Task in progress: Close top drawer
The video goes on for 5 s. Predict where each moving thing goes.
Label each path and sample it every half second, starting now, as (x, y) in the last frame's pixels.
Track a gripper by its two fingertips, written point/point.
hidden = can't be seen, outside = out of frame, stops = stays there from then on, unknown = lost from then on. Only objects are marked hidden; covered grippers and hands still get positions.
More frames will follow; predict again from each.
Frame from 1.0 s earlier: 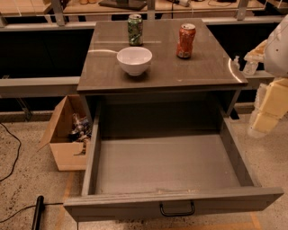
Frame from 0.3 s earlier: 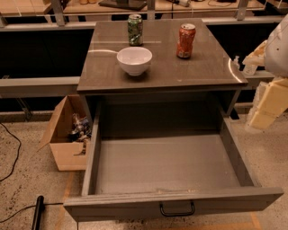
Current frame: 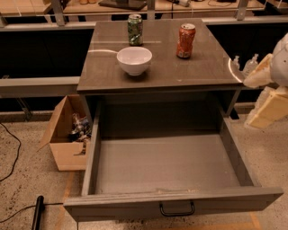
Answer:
grey top drawer: (166, 154) (166, 154) (166, 154) (166, 154) (166, 154) (166, 154) (166, 154) (166, 153) (166, 153) (166, 148) (165, 143)
robot gripper with yellow fingers: (244, 84)/(246, 125) (251, 121)/(253, 135) (253, 150)/(254, 154) (248, 170)/(249, 174) (243, 190)/(244, 195) (238, 201)/(239, 205) (232, 212)/(233, 216) (225, 213)/(226, 218) (220, 206)/(220, 210) (216, 197)/(216, 201) (212, 187)/(212, 192)

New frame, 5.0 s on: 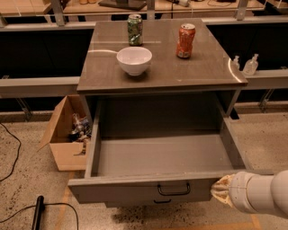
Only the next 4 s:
grey top drawer: (165, 143) (164, 137) (163, 131) (162, 126) (162, 121) (161, 117) (160, 113) (160, 110) (159, 107)
robot gripper with yellow fingers: (212, 187)/(212, 192) (203, 180)/(203, 184) (198, 170)/(198, 174) (193, 160)/(193, 164) (189, 150)/(189, 155) (186, 144)/(186, 148) (182, 138)/(182, 142) (179, 132)/(179, 136) (178, 128)/(178, 132)

